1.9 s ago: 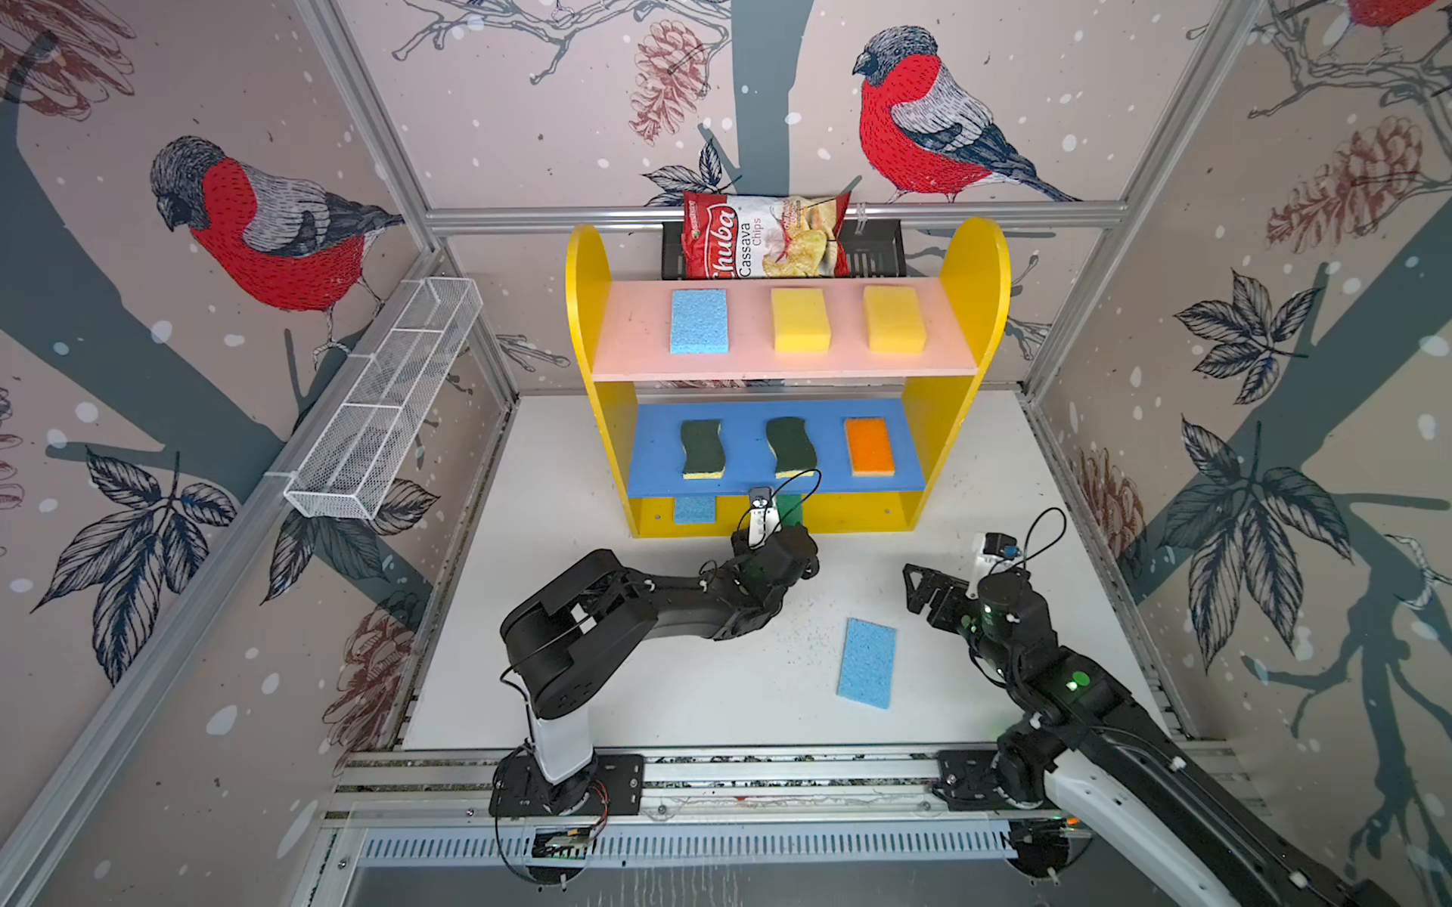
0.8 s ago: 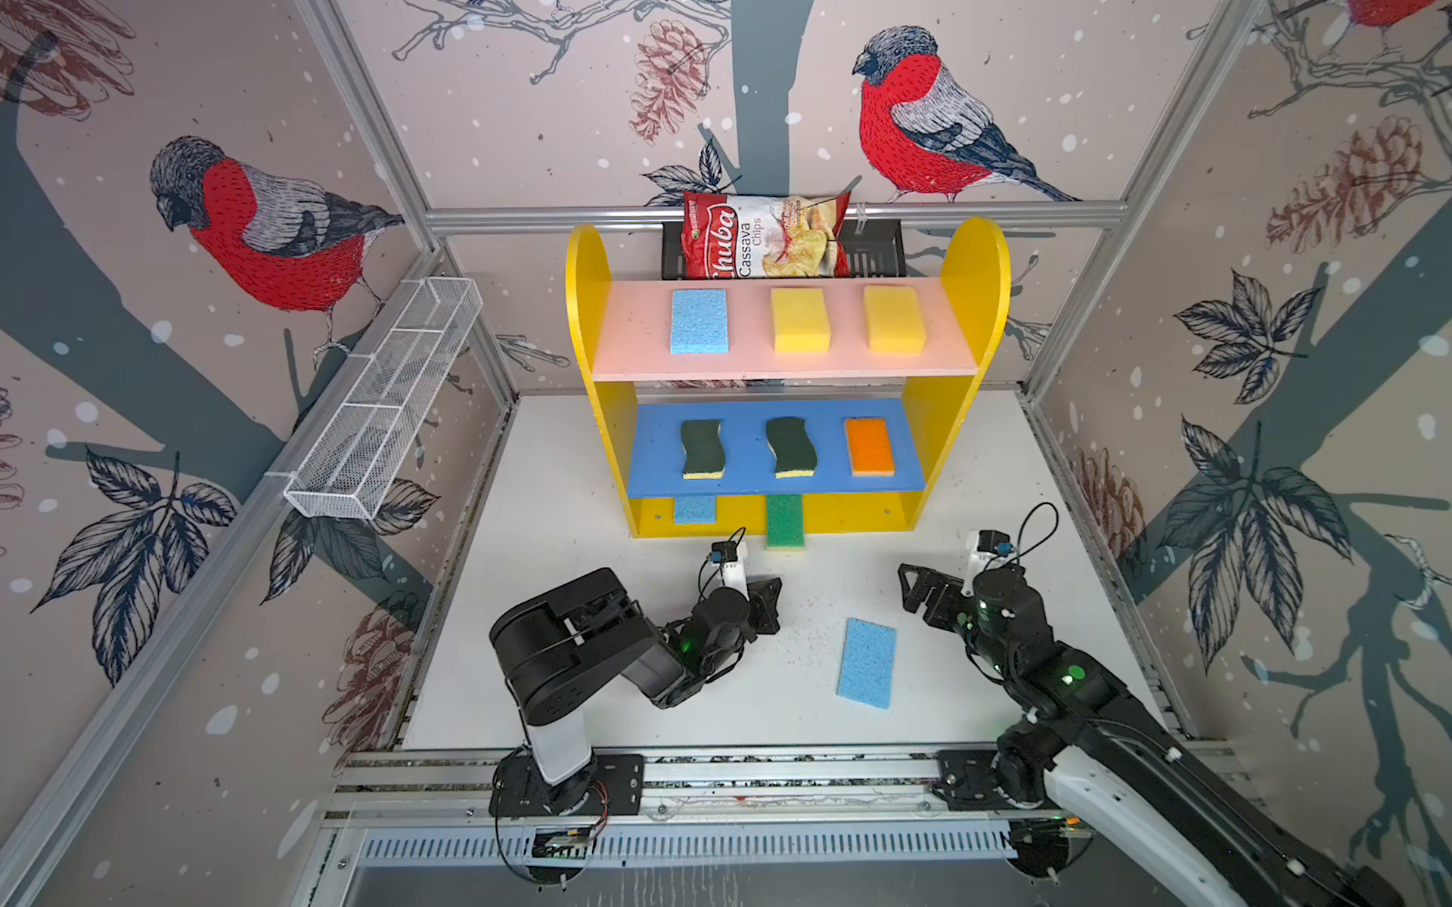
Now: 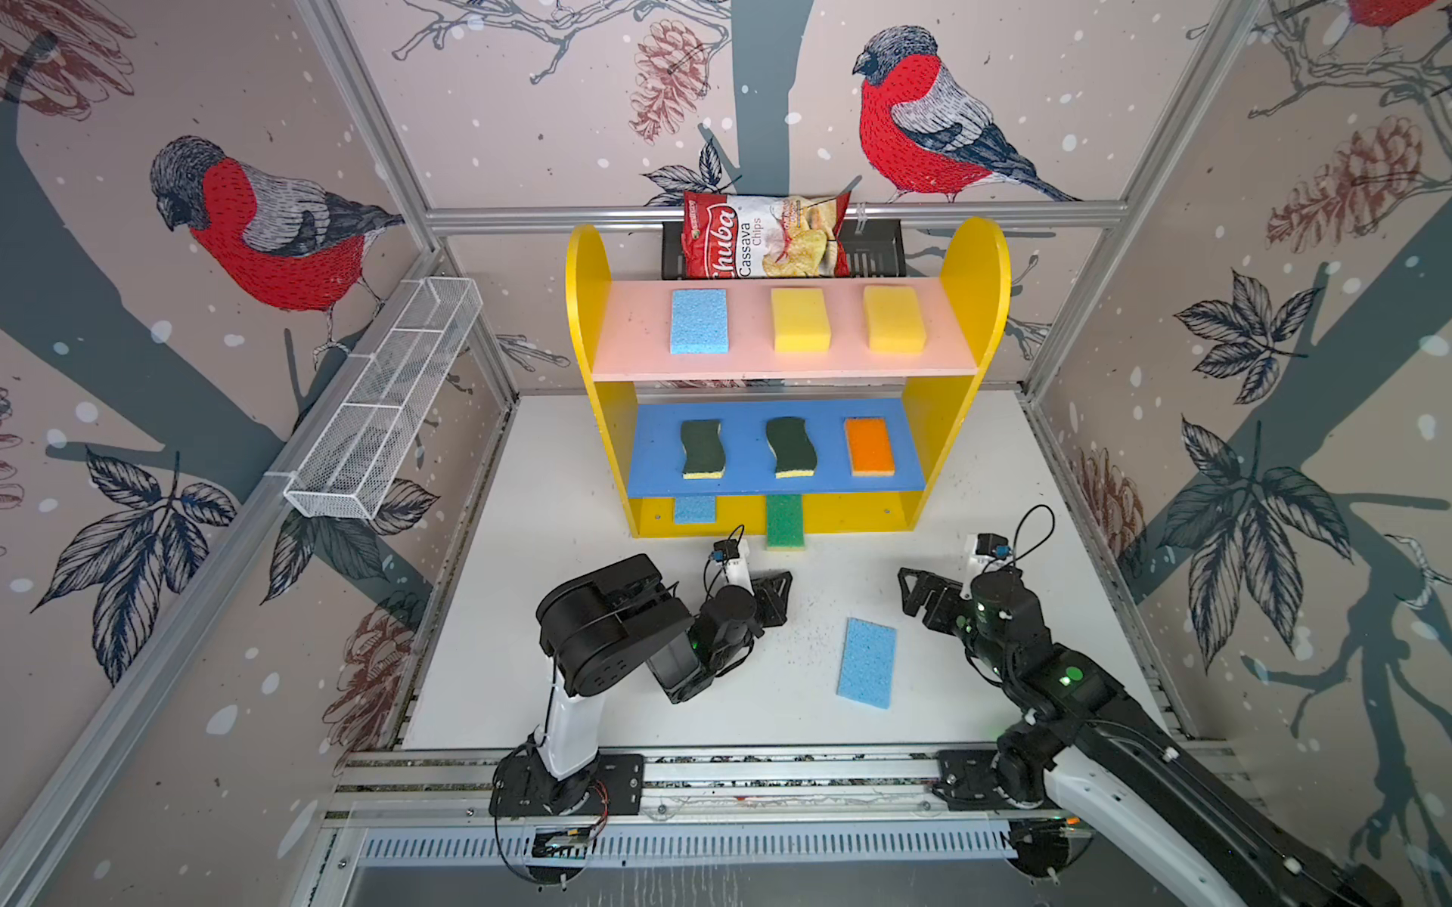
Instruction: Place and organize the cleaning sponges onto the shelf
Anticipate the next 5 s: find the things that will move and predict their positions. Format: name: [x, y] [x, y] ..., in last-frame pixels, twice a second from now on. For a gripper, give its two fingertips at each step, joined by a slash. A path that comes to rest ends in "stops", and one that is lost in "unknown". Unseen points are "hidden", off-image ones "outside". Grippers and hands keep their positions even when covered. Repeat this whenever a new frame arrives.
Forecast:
robot's left gripper: [782, 577]/[790, 575] [781, 570]/[787, 568] [782, 558]/[788, 555] [789, 550]/[794, 548] [786, 542]/[790, 540] [787, 533]/[792, 531] stops

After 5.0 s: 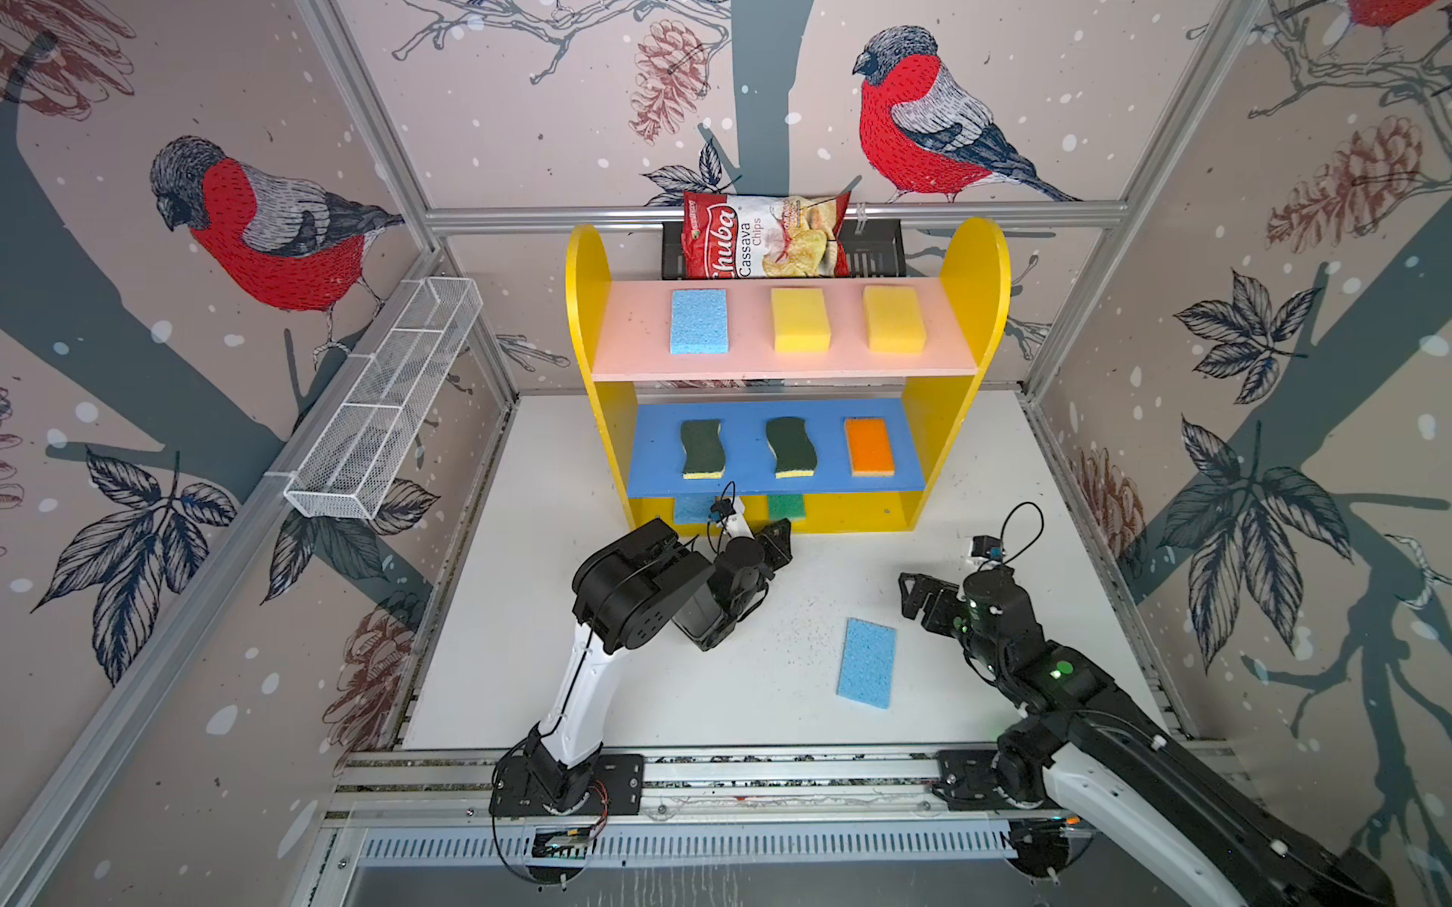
robot's left gripper: [783, 527]/[788, 524] [764, 544]/[772, 542] [734, 543]/[752, 543] [687, 556]/[712, 555] [675, 571]/[703, 570] [678, 575]/[706, 574] [673, 578]/[702, 577] [670, 579]/[699, 577] [664, 586]/[694, 584] [663, 592]/[692, 589] [657, 596]/[684, 592]
robot's right gripper: [902, 577]/[952, 591] [898, 577]/[948, 593] [876, 588]/[929, 603] [853, 620]/[911, 633] [840, 661]/[901, 673] [836, 673]/[899, 689] [841, 678]/[904, 694] [835, 680]/[897, 695] [838, 681]/[900, 693] stops

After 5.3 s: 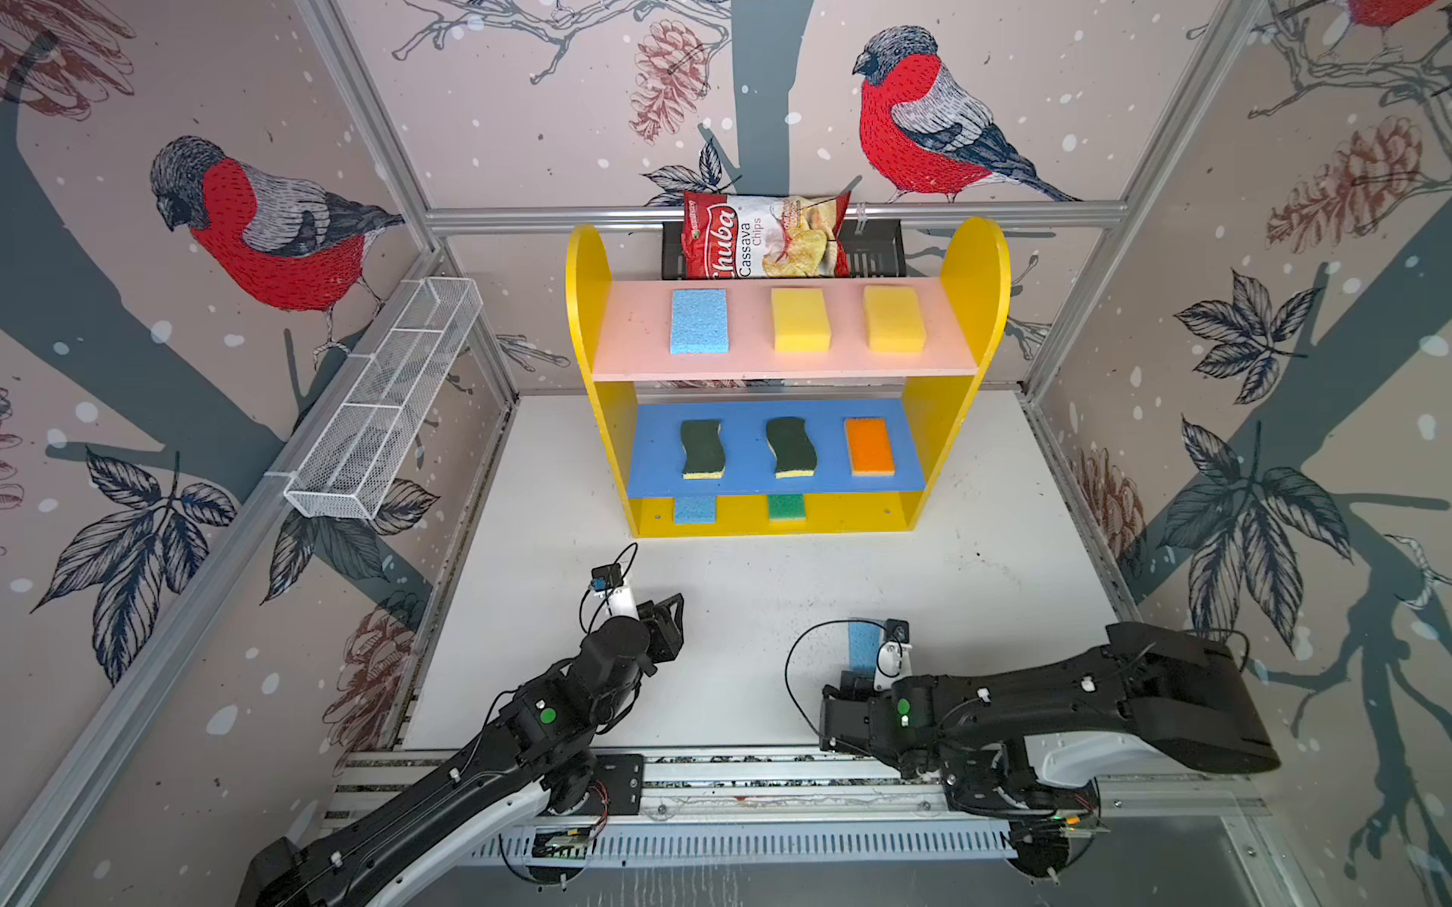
light blue sponge: [871, 662] [871, 662] [873, 658] [872, 656] [875, 659] [880, 646] [884, 608] [884, 567] [873, 538] [871, 519] [868, 509]
robot's right gripper: [849, 685]/[907, 693] [847, 684]/[903, 691] [853, 679]/[905, 685] [855, 676]/[899, 680] [863, 678]/[901, 681] [860, 668]/[897, 670] [872, 624]/[912, 630] [866, 589]/[905, 593] [857, 561]/[894, 564] [857, 542]/[893, 545] [855, 528]/[889, 530]

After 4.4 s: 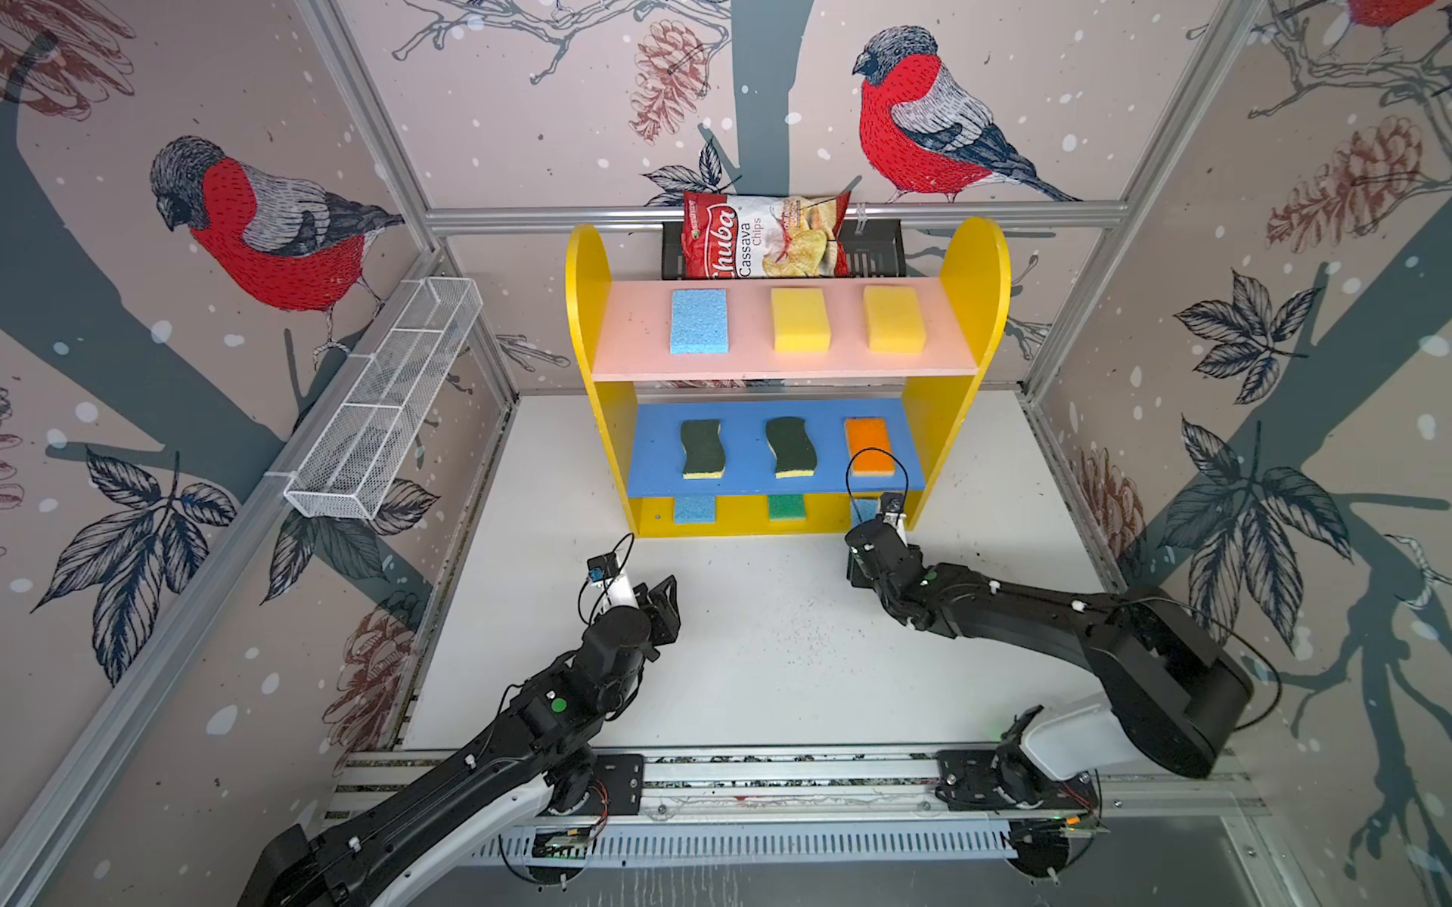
robot's right gripper: [856, 546]/[893, 549] [855, 529]/[891, 532] [851, 519]/[885, 522] [851, 507]/[885, 510] [850, 499]/[883, 503] [846, 504]/[879, 507] [848, 504]/[883, 507] [849, 503]/[885, 506] [848, 504]/[886, 507] [846, 505]/[887, 509] [842, 527]/[884, 527]

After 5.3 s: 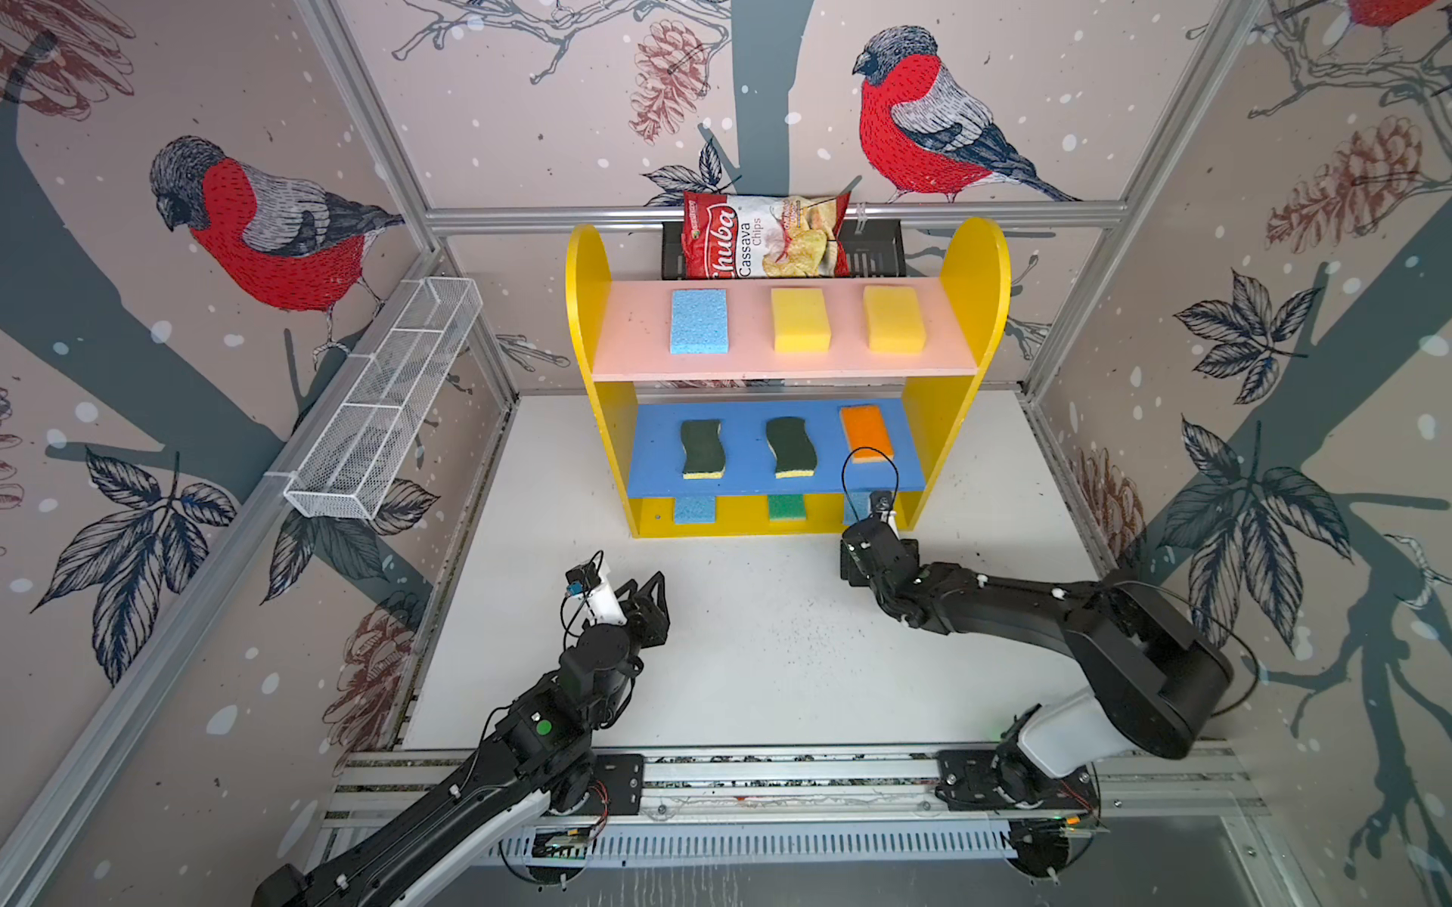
robot's right gripper: [849, 545]/[893, 544] [864, 561]/[903, 567] [866, 572]/[883, 581] [877, 564]/[879, 569] [881, 562]/[881, 563] [876, 569]/[877, 571] [865, 571]/[865, 572] [865, 563]/[865, 564] [872, 542]/[871, 543] [873, 533]/[873, 534] [869, 527]/[869, 528]

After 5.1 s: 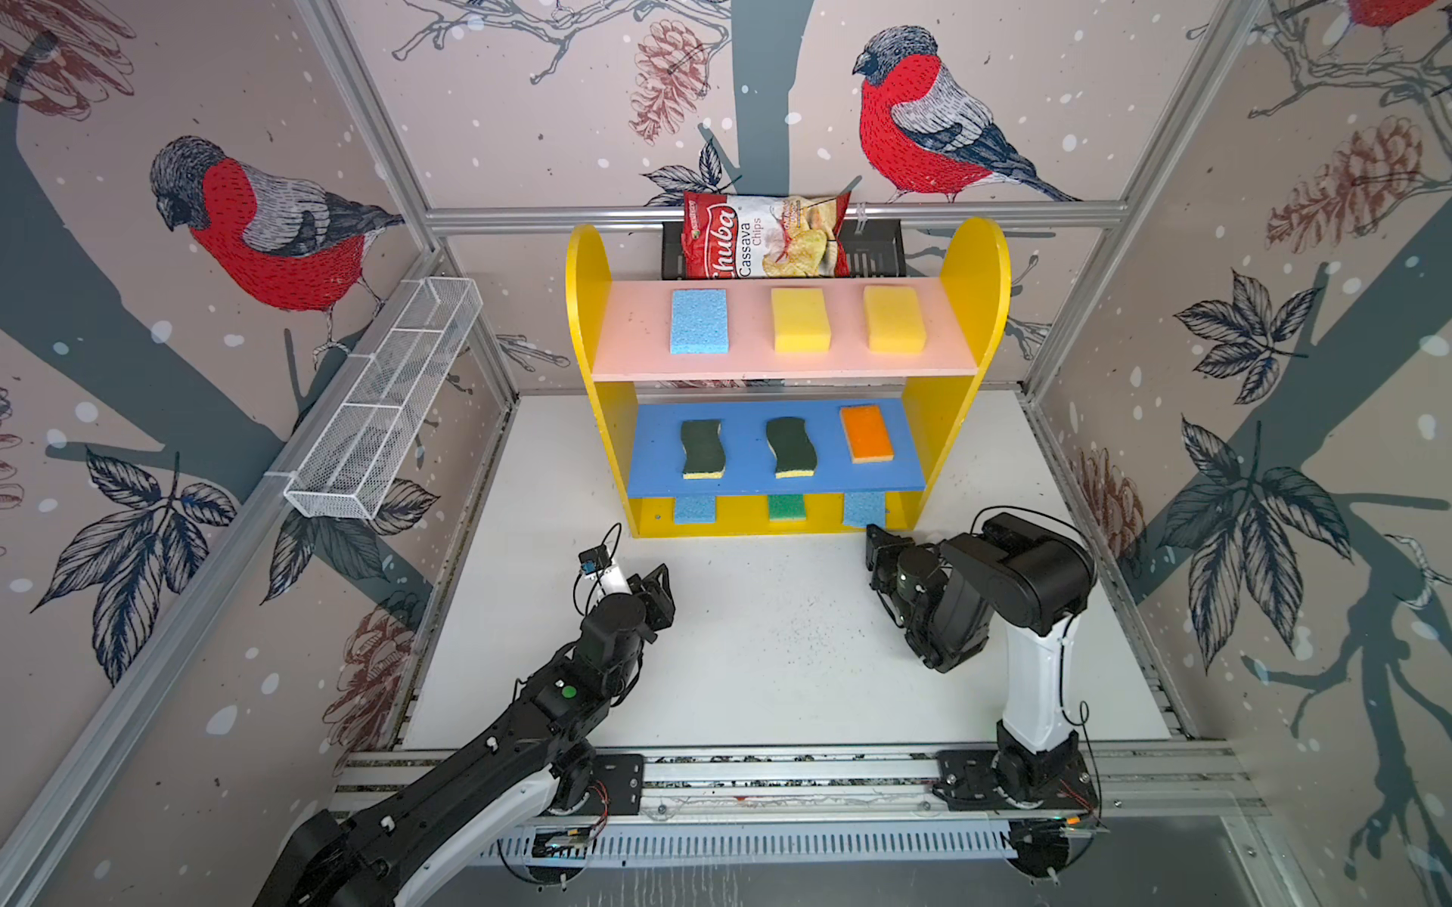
robot's left gripper: [639, 576]/[664, 567] [639, 576]/[664, 568] [640, 578]/[665, 570] [641, 579]/[666, 571] [641, 580]/[666, 572] [641, 580]/[666, 572] [641, 582]/[666, 574] [643, 583]/[668, 575] [635, 582]/[661, 573] [622, 576]/[651, 567] [606, 526]/[644, 517]
robot's right gripper: [870, 527]/[870, 528] [877, 527]/[876, 528] [881, 525]/[881, 527] [880, 522]/[880, 524] [879, 523]/[879, 525] [878, 525]/[878, 526] [877, 523]/[877, 524] [877, 525]/[877, 527] [884, 545]/[884, 546] [923, 527]/[934, 540] [991, 491]/[1024, 522]

